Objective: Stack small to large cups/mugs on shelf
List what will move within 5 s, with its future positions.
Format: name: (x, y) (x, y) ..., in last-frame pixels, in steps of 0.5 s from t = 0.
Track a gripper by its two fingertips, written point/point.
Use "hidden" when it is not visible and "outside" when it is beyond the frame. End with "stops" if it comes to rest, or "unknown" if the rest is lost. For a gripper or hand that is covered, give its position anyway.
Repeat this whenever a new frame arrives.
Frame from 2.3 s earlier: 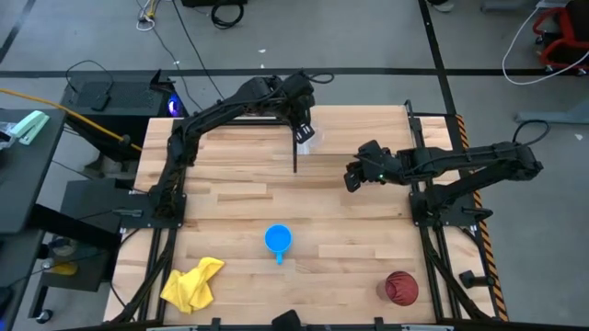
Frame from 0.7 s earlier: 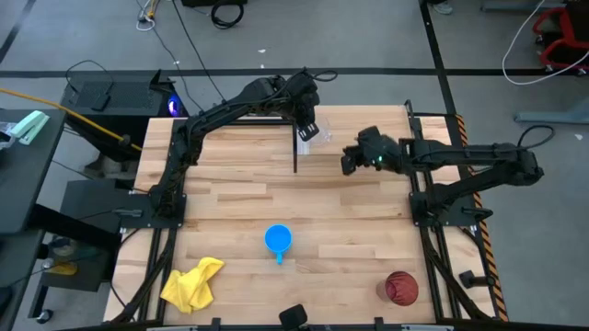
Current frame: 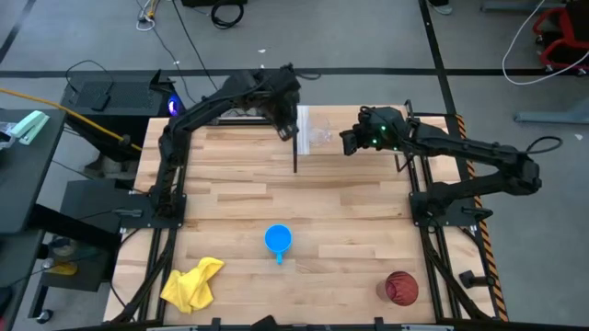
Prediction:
blue mug: (278, 240) (278, 240) (278, 240) (278, 240) (278, 240) (278, 240) (278, 240) (278, 240) (278, 240) (278, 240) (291, 234)
robot's left gripper: (284, 118)/(287, 123) (299, 132)/(301, 135) (304, 129)/(306, 131) (307, 124)/(309, 126) (309, 123)/(310, 125) (299, 126)/(300, 128) (276, 157)/(278, 159) (263, 211)/(264, 213) (266, 227)/(270, 233) (265, 226)/(272, 233) (276, 227)/(281, 232)
robot's right gripper: (340, 134)/(342, 133) (332, 136)/(334, 135) (327, 138)/(330, 137) (325, 139)/(328, 138) (324, 137)/(327, 136) (334, 142)/(336, 141) (361, 170)/(362, 169) (380, 204)/(381, 202) (380, 210)/(381, 208) stops

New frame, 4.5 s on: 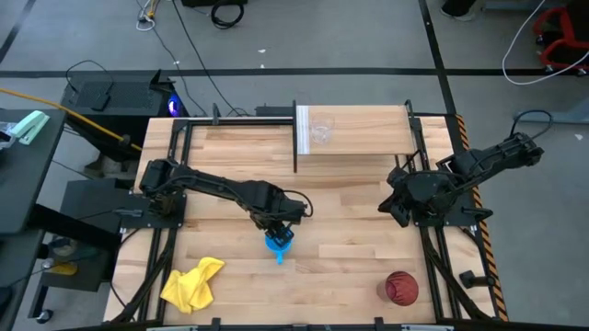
blue mug: (278, 240) (291, 234) (304, 228) (311, 221) (311, 217) (311, 217) (310, 216) (310, 216) (323, 215) (343, 194) (357, 162)
robot's left gripper: (265, 226)/(272, 233) (276, 227)/(281, 232) (302, 216)/(302, 217) (306, 208)/(306, 208) (305, 207)/(305, 207) (305, 205)/(305, 205) (305, 204)/(305, 204) (308, 203)/(308, 204) (298, 187)/(299, 187) (280, 180)/(281, 181) (280, 178)/(281, 178)
robot's right gripper: (379, 210)/(380, 208) (378, 210)/(379, 207) (377, 211)/(378, 208) (361, 216)/(362, 213) (335, 209)/(338, 204) (323, 213)/(326, 208) (319, 213)/(322, 208) (320, 205)/(320, 205) (331, 205)/(331, 205) (359, 193)/(359, 193) (381, 151)/(381, 150)

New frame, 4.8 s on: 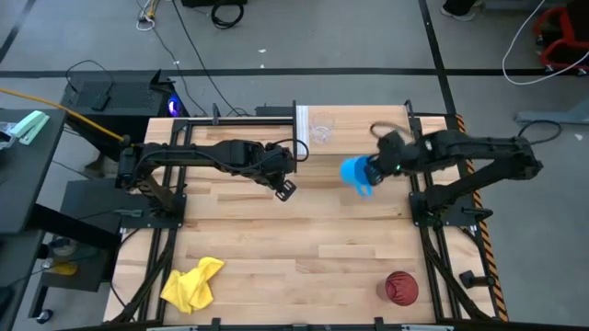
blue mug: (356, 172) (358, 142) (360, 122) (360, 121) (359, 125) stops
robot's right gripper: (373, 165)/(373, 165) (385, 127)/(386, 127) (374, 116)/(374, 116) (373, 116)/(373, 116) (373, 117)/(373, 117) (373, 122)/(373, 122) (372, 123)/(375, 122) (372, 120)/(377, 119) (389, 133)/(393, 131) (441, 164)/(441, 163) (428, 201)/(429, 200)

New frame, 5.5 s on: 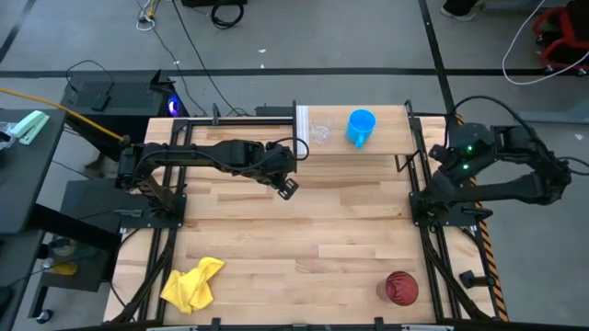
tall red translucent cup: (398, 289) (398, 289) (398, 289) (398, 289) (398, 289) (398, 289) (398, 288) (396, 282) (398, 236) (389, 188) (396, 143)
robot's right gripper: (419, 197)/(420, 196) (402, 215)/(402, 214) (427, 263)/(427, 262) (419, 275)/(420, 274) (409, 274)/(412, 270) (407, 276)/(410, 272) (406, 275)/(409, 271) (405, 269)/(405, 269) (408, 228)/(408, 228) (401, 180)/(401, 180) (415, 141)/(415, 141)

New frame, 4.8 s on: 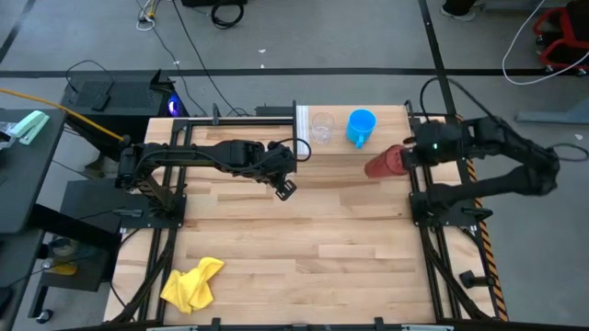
tall red translucent cup: (388, 163) (408, 112) (406, 101) (409, 105) (408, 110) (406, 116) (404, 121) stops
robot's left gripper: (282, 174)/(283, 175) (282, 174)/(282, 174) (282, 174)/(283, 175) (282, 174)/(283, 175) (282, 172)/(282, 173) (306, 155)/(307, 155) (343, 96)/(344, 97) (365, 111)/(365, 111) (367, 115)/(367, 115) (371, 125)/(371, 126) (385, 132)/(386, 133)
robot's right gripper: (408, 158)/(408, 158) (430, 109)/(430, 109) (423, 100)/(423, 100) (428, 103)/(428, 103) (428, 115)/(429, 115) (426, 121)/(426, 121) (423, 122)/(423, 122) stops

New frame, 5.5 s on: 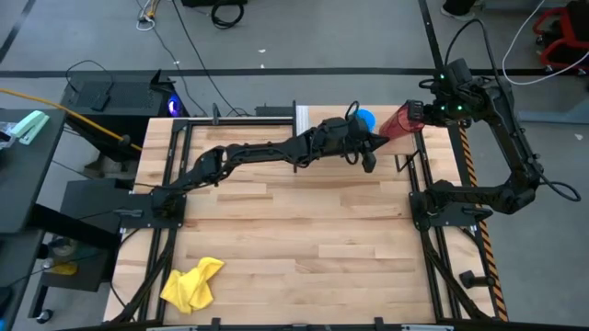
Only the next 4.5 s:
tall red translucent cup: (402, 122) (399, 124) (399, 124) (397, 124) (391, 122) stops
robot's left gripper: (389, 138)/(389, 139) (386, 134)/(387, 135) (385, 132)/(386, 133) (386, 134)/(386, 135) (385, 135)/(386, 137) (385, 136)/(385, 137) (383, 131)/(383, 132) (375, 118)/(376, 119) stops
robot's right gripper: (421, 122)/(421, 122) (417, 124)/(417, 124) (416, 124)/(417, 124) (415, 124)/(419, 124) (419, 114)/(424, 115) (421, 115)/(425, 116) (419, 121)/(422, 121) (402, 126)/(403, 126) (391, 127)/(391, 127) (399, 124)/(400, 124)

